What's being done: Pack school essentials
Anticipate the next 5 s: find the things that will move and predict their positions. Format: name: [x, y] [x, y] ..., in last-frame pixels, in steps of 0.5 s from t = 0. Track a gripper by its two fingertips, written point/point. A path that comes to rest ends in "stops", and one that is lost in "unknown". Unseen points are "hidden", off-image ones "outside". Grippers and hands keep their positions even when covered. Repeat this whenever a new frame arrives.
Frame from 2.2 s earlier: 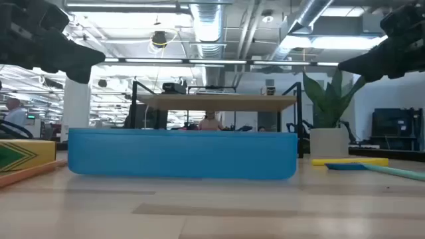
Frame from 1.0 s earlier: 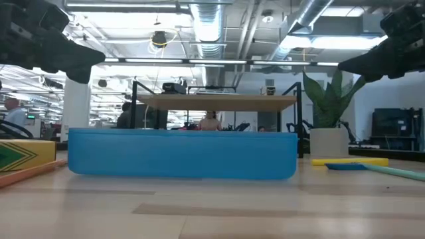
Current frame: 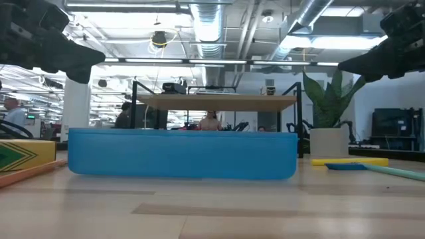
robot's left gripper: [102, 57]/[102, 57] [102, 57]/[102, 57] [103, 57]/[103, 57] [103, 57]/[103, 57] [105, 56]/[105, 56] [104, 52]/[104, 52] [114, 56]/[114, 56] [109, 44]/[109, 44] [89, 53]/[87, 52] [42, 87]/[21, 74] outside

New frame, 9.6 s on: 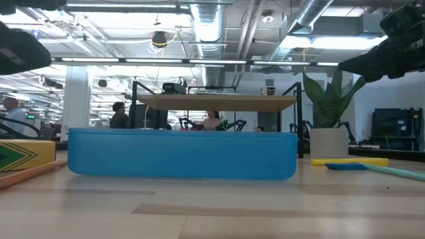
yellow highlighter: hidden hidden hidden [1, 169] [1, 155] [1, 146] [3, 122] [46, 74] [125, 64] [173, 63] [177, 96]
robot's left gripper: outside outside outside outside outside outside outside [6, 98]/[3, 96] [137, 79]/[136, 78] [145, 80]/[144, 79] [156, 114]/[153, 113]

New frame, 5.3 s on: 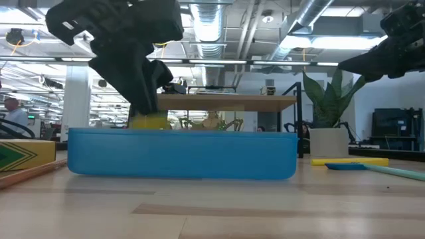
yellow highlighter: [181, 123] [185, 164] stops
robot's left gripper: [156, 116]/[150, 114] [141, 105]/[131, 101] [140, 57]/[128, 49] outside [185, 1]/outside [181, 21]/[176, 15] [158, 12]/[154, 4] [156, 11]/[151, 1] [156, 11]/[151, 1] [155, 13]/[150, 3] [154, 15]/[149, 6]
robot's right gripper: [340, 67]/[339, 67] [340, 67]/[339, 68] [340, 67]/[339, 68] [340, 67]/[339, 68] [340, 67]/[339, 68] [340, 67]/[339, 68] [340, 64]/[338, 65] [340, 22]/[339, 24] [330, 39]/[328, 43] [343, 68]/[336, 77] [379, 143]/[370, 140]

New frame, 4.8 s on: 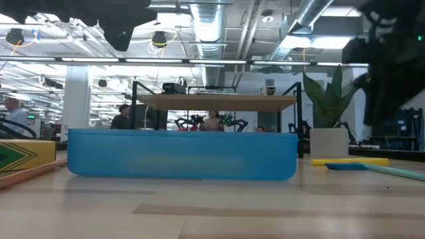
yellow highlighter: [350, 162] [350, 162] [349, 162] [343, 160] [339, 155] [317, 133] [288, 101] [237, 76] [199, 117] [192, 153] [191, 160]
robot's right gripper: [375, 126]/[367, 126] [382, 160]/[371, 156] [378, 171]/[371, 168] [369, 162]/[365, 161] [370, 162]/[366, 161] [359, 151]/[355, 150] [302, 101]/[300, 103] [256, 95]/[253, 98] [229, 117]/[228, 121] [285, 102]/[279, 107] [403, 126]/[401, 128]

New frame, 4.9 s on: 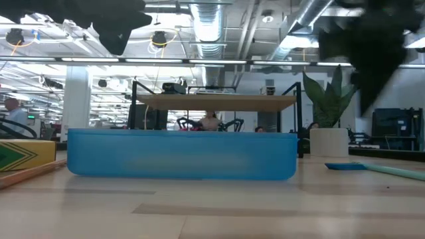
red and black scissors: hidden hidden hidden hidden [393, 163] [388, 162] [378, 158] [351, 144] [335, 145] [333, 155] [333, 156]
robot's right gripper: [374, 117]/[372, 121] outside outside outside [402, 171]/[402, 170] [401, 172]/[400, 171] [393, 168]/[393, 167] [369, 143]/[369, 143] [326, 100]/[326, 100] [336, 104]/[334, 105] [349, 129]/[342, 129]

